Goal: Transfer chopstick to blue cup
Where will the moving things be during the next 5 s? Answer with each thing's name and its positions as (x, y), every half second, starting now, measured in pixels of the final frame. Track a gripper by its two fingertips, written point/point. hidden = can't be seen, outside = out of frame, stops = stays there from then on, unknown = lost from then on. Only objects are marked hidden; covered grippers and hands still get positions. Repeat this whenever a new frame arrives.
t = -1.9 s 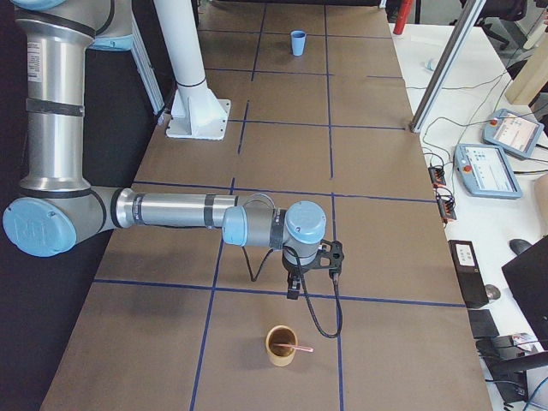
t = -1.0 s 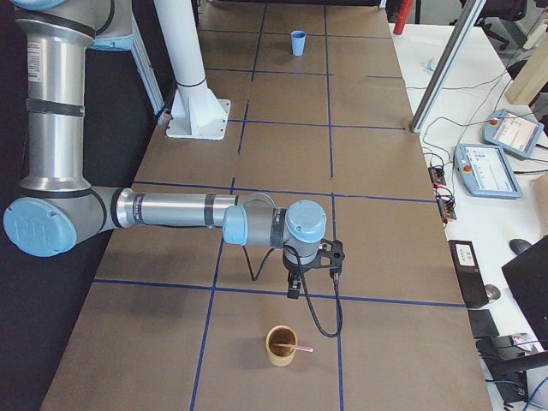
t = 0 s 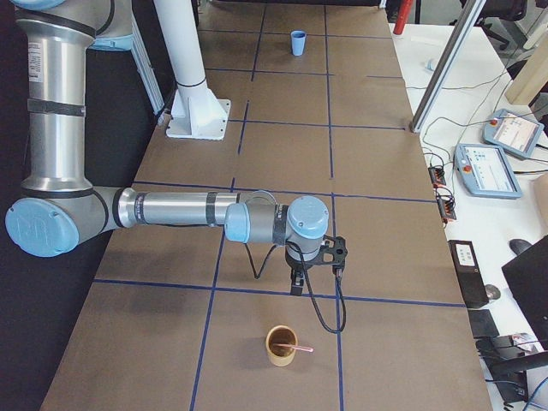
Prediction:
blue cup: (298, 43) (298, 43) (298, 43) (298, 43) (298, 43) (298, 43) (297, 46) (294, 63) (292, 79) (294, 96) (295, 106)
robot's left gripper: outside (310, 6)/(309, 13) (301, 24)/(301, 31) (297, 32)/(297, 39) (296, 34)/(296, 41) (297, 38)/(297, 40) (298, 37)/(298, 37) (303, 37)/(303, 37) (288, 69)/(289, 69) (293, 97)/(293, 98) (292, 103)/(292, 104)

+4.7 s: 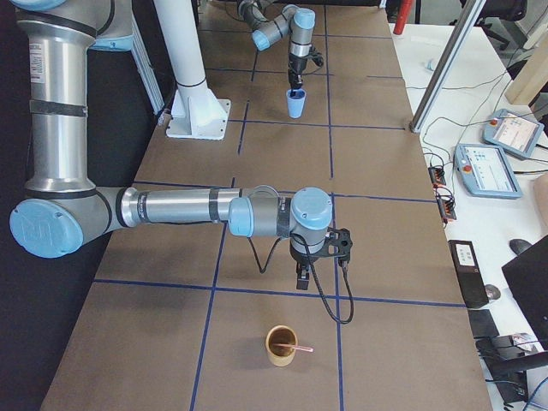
blue cup: (295, 103) (295, 108) (295, 113) stops
robot's left gripper: (293, 101)/(293, 102) (292, 104)/(292, 104) (292, 102)/(294, 107) (293, 92)/(299, 101) (290, 63)/(297, 70) (294, 38)/(300, 45) (302, 18)/(306, 26) (307, 7)/(310, 16) stops
robot's right gripper: (304, 253)/(302, 283) (304, 253)/(302, 283) (304, 253)/(302, 283) (304, 253)/(303, 283) (306, 250)/(304, 280) (297, 261)/(295, 292) (290, 290)/(284, 324) (299, 323)/(292, 359) (302, 340)/(294, 378) (301, 347)/(295, 379) (307, 346)/(305, 363)

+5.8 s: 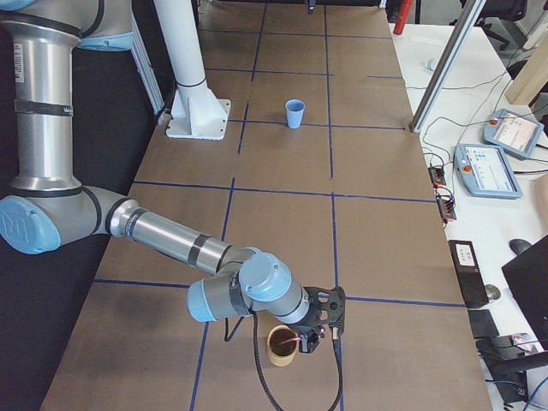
pink chopstick: (291, 341) (310, 284) (328, 227) (334, 174) (328, 127) (322, 81) (314, 80) (309, 90) (306, 100) stops
robot's left gripper: (307, 6)/(310, 15) (307, 6)/(310, 15) (306, 5)/(308, 15) outside/(308, 7) outside/(309, 0) outside stops
robot's right gripper: (322, 332)/(322, 335) (334, 309)/(334, 313) (355, 233)/(354, 236) (375, 140)/(375, 143) (359, 88)/(359, 90) (337, 64)/(336, 65) (328, 65)/(327, 67) (324, 73)/(323, 74) (322, 72)/(321, 79) (325, 70)/(325, 83) (334, 102)/(338, 118)

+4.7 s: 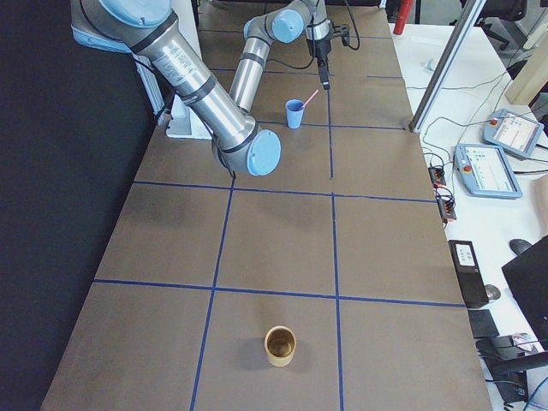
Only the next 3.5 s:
robot's right gripper: (328, 80)/(329, 94) (334, 125)/(341, 144) (331, 197)/(342, 222) (328, 241)/(337, 268) (311, 253)/(315, 282) (310, 254)/(310, 283) (312, 262)/(310, 292) (311, 267)/(309, 298)

